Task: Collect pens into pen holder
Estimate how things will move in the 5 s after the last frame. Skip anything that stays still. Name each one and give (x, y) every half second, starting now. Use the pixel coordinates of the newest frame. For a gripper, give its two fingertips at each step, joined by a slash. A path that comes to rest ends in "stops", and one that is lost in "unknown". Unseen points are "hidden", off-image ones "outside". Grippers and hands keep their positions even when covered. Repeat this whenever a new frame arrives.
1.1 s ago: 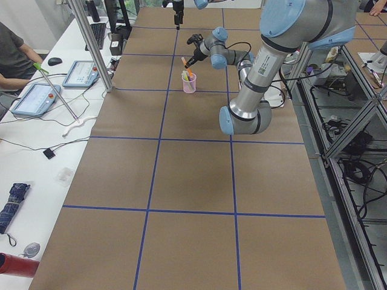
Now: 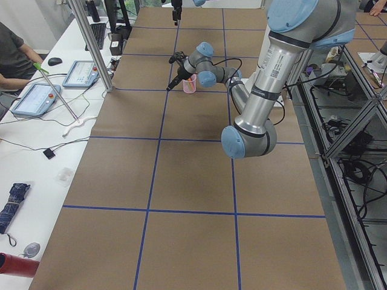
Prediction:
robot's left gripper: (170, 87)/(177, 80) (155, 125)/(162, 113) (147, 170)/(154, 153) (148, 186)/(153, 166) (155, 194)/(159, 173) (153, 198)/(157, 178) (156, 202)/(159, 182) (159, 204)/(161, 183) (160, 201)/(162, 180) stops
robot's right gripper: (177, 27)/(180, 22) (176, 19)/(178, 14) (179, 11)/(180, 6) (180, 6)/(181, 2) (182, 6)/(182, 1) (183, 6)/(183, 1) (185, 10)/(184, 5) stops

